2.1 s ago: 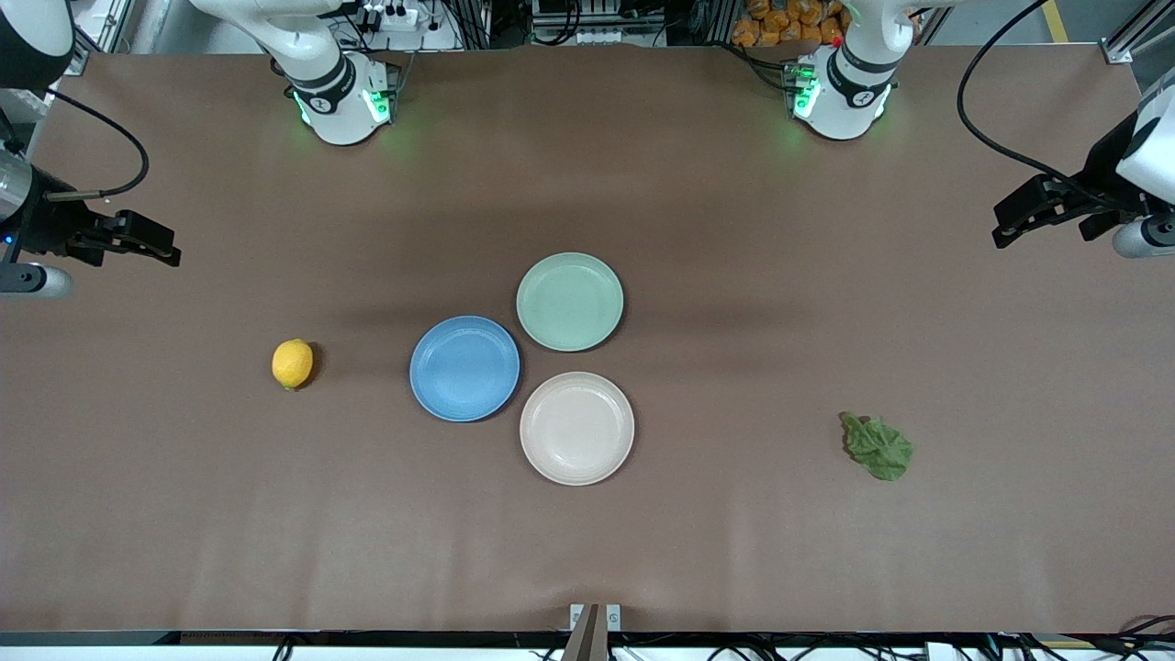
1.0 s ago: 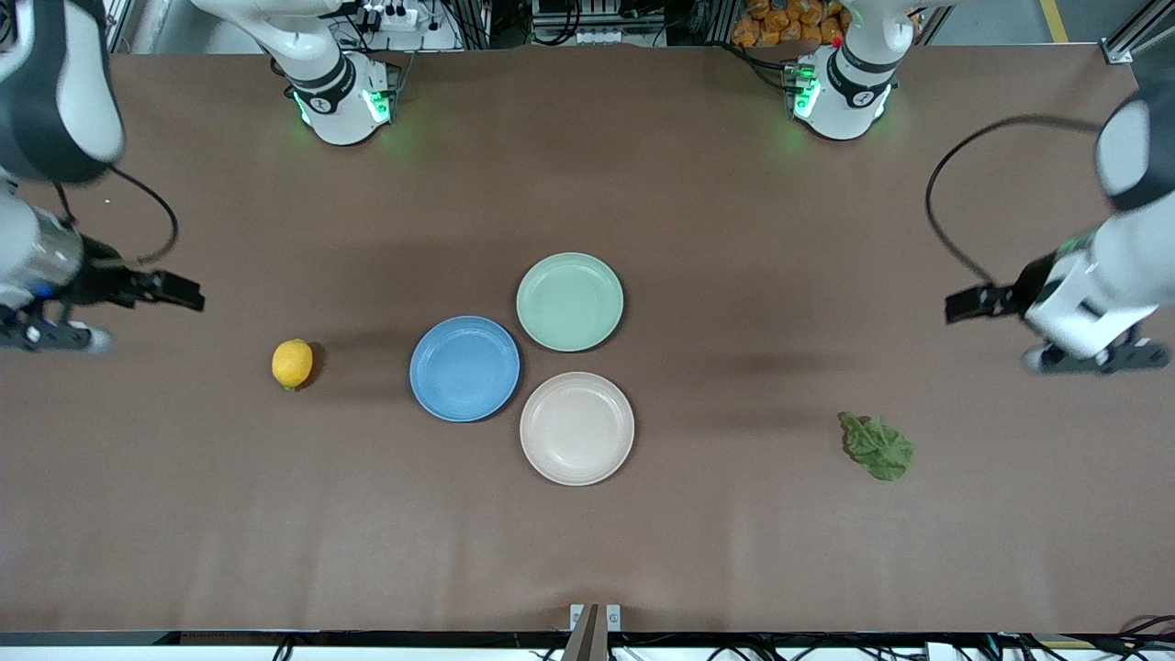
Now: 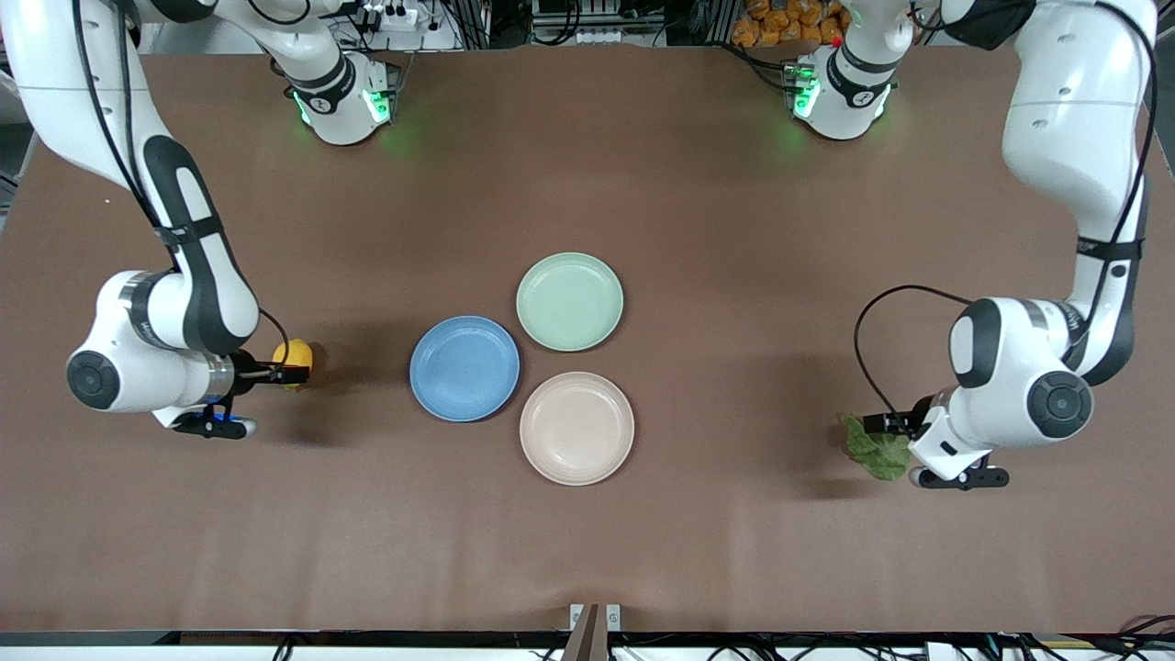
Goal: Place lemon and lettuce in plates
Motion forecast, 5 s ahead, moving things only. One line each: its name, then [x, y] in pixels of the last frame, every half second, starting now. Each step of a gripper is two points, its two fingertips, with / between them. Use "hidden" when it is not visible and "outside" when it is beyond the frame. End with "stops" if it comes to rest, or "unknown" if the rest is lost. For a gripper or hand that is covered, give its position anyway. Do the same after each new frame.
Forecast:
yellow lemon: [292, 364] [292, 364] [305, 367] [348, 376] [442, 375] [457, 378] stops
green lettuce leaf: [878, 446] [878, 446] [876, 452] [855, 451] hidden [644, 404] [601, 405] [599, 409] [589, 413] stops
robot's left gripper: [870, 428]/[922, 426] [853, 449]/[902, 448] [862, 448]/[886, 448] [842, 445]/[844, 445] [731, 412]/[734, 412] [613, 393]/[615, 392] [586, 401]/[588, 400] [586, 400]/[609, 396] [626, 386]/[683, 373] [752, 329]/[821, 322] [877, 265]/[956, 262]
robot's right gripper: [259, 367]/[304, 372] [271, 365]/[314, 368] [283, 361]/[312, 363] [333, 375]/[362, 379] [433, 369]/[462, 377] [440, 372]/[477, 383] [355, 367]/[401, 378] [140, 341]/[196, 343] [30, 287]/[102, 289] [71, 260]/[144, 260] [114, 252]/[188, 253]

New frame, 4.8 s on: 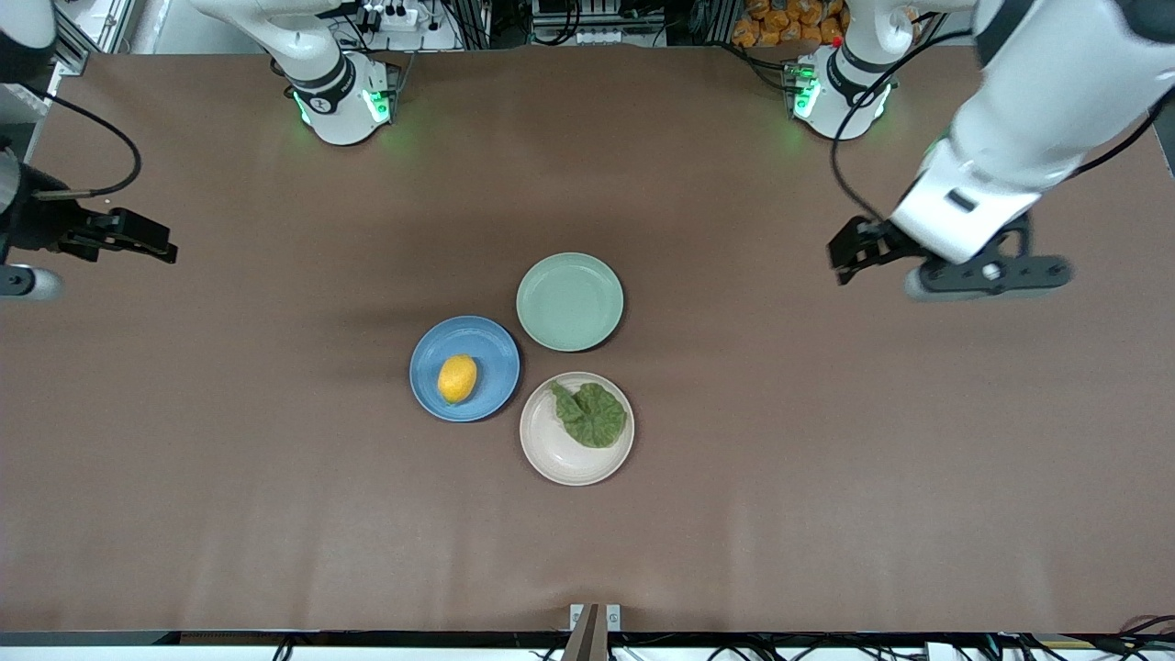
robot's left gripper: [839, 281]/[915, 278] [940, 264]/[1020, 262] [944, 258]/[1025, 256] [947, 254]/[1028, 252] [947, 255]/[1028, 253] [971, 258]/[1051, 253] [956, 230]/[1036, 226] [971, 221]/[1050, 214] [976, 222]/[1055, 214] [985, 223]/[1065, 215] [1011, 225]/[1086, 217]

